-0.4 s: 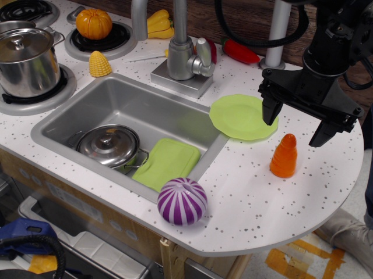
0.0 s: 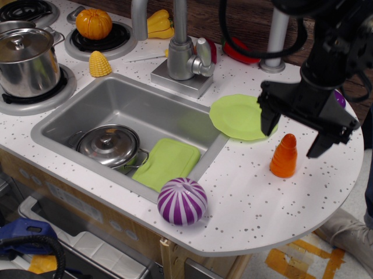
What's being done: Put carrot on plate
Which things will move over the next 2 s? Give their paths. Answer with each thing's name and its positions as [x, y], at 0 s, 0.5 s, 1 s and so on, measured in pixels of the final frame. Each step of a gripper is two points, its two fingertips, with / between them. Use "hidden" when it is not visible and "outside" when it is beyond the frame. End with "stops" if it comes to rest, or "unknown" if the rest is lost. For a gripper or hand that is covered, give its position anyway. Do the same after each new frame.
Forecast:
orange toy carrot: [284, 157] [284, 157] [280, 148] [263, 112] [253, 93]
black robot gripper: [266, 135]/[311, 156] [270, 144]/[300, 157] [272, 138]/[293, 146] [256, 103]/[273, 112] [245, 84]/[260, 93]

